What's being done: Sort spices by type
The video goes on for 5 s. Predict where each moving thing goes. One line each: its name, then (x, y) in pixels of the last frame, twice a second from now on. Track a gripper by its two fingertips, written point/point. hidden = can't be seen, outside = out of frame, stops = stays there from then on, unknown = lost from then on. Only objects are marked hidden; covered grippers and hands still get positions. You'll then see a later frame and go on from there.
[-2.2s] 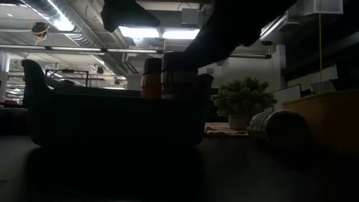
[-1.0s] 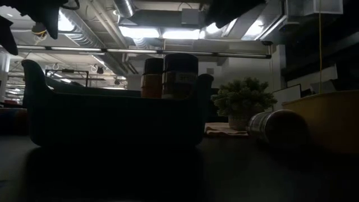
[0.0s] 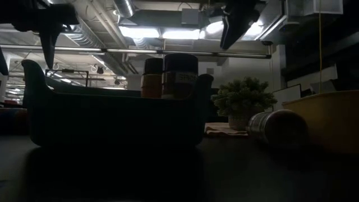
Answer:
orange spice jar with dark lid: (22, 121) (22, 121) (22, 121) (21, 121) (11, 120) (5, 120) stops
robot's left gripper: (14, 75)/(54, 69) (9, 82)/(50, 78) (4, 87)/(43, 85) outside/(35, 113) outside/(22, 122) outside/(21, 126) outside/(20, 125) outside/(19, 124) outside/(17, 120) outside/(13, 114) outside/(12, 108)

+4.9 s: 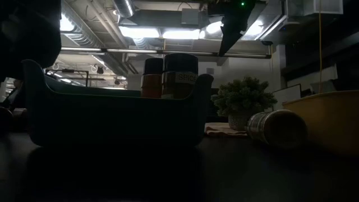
orange spice jar with dark lid: (3, 120) (3, 120) (3, 120) (3, 120) (6, 120) (8, 120) (9, 120) (12, 121) (15, 120) (17, 119) (18, 118)
robot's left gripper: outside/(12, 109) outside/(15, 111) outside/(15, 110) outside/(20, 115) outside/(25, 118) outside/(28, 122) outside/(24, 126) (11, 127)/(34, 128) (38, 127)/(57, 125) (44, 126)/(61, 124) (47, 125)/(63, 122)

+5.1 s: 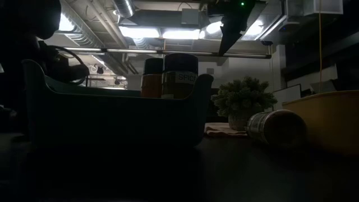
orange spice jar with dark lid: (18, 118) hidden (65, 81) (87, 35) (118, 22) (126, 36) (125, 35) (127, 35) (127, 37) (129, 39) (126, 45)
robot's left gripper: (47, 124)/(64, 122) (51, 118)/(66, 115) (58, 93)/(70, 86) (92, 40)/(97, 23) (123, 34)/(128, 20) (132, 48)/(138, 36) (133, 50)/(138, 39) (132, 51)/(138, 43) (135, 54)/(141, 46) (142, 59)/(147, 52) (137, 64)/(142, 59)
robot's right gripper: (219, 54)/(220, 52) (219, 54)/(220, 52) (230, 53)/(228, 55) (212, 11)/(206, 24) (176, 8)/(176, 21) (150, 33)/(157, 45) (144, 31)/(151, 45) (142, 23)/(149, 38) (142, 19)/(146, 32) (142, 17)/(146, 30) (146, 22)/(149, 33)

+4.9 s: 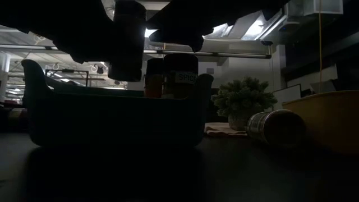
orange spice jar with dark lid: (127, 41) (122, 63) (121, 65) (122, 68) (125, 82) (126, 100) (121, 99) stops
robot's left gripper: (139, 59)/(144, 53) (131, 76)/(136, 71) (132, 79)/(136, 73) (132, 82)/(137, 77) (137, 88)/(143, 83) (137, 87)/(143, 81) (127, 64)/(129, 54) (108, 36)/(109, 18) (79, 49)/(90, 30) (69, 55)/(85, 37) (53, 78)/(73, 67)
robot's right gripper: (145, 23)/(148, 35) (148, 23)/(151, 34) (148, 41)/(153, 48) (140, 53)/(145, 59) (140, 52)/(145, 59) (144, 55)/(148, 60) (153, 37)/(156, 44) (164, 31)/(166, 38) (170, 42)/(172, 47) stops

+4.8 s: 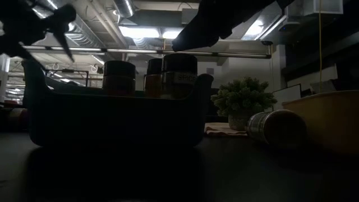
robot's left gripper: (57, 73)/(77, 60) (55, 80)/(75, 70) (47, 83)/(67, 74) (27, 94)/(50, 88) (27, 102)/(50, 96) (29, 104)/(49, 98) (31, 105)/(51, 100) (24, 107)/(44, 102) (23, 110)/(42, 105) (14, 115)/(36, 112) (11, 117)/(37, 117)

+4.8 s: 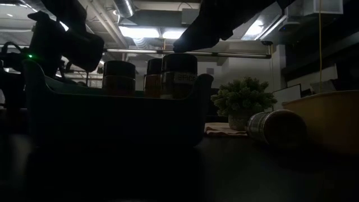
pale spice jar with label: (13, 120) (13, 119) (8, 119) (2, 118) (1, 118) (1, 118) (1, 118) (2, 117) (4, 110) (8, 94) (46, 56)
robot's left gripper: (15, 117)/(38, 114) (2, 116)/(32, 119) outside/(27, 120) outside/(20, 121) outside/(10, 123) outside/(16, 122) outside/(18, 124) outside/(18, 130) (11, 122)/(27, 122) (18, 110)/(32, 106) (46, 72)/(56, 57)

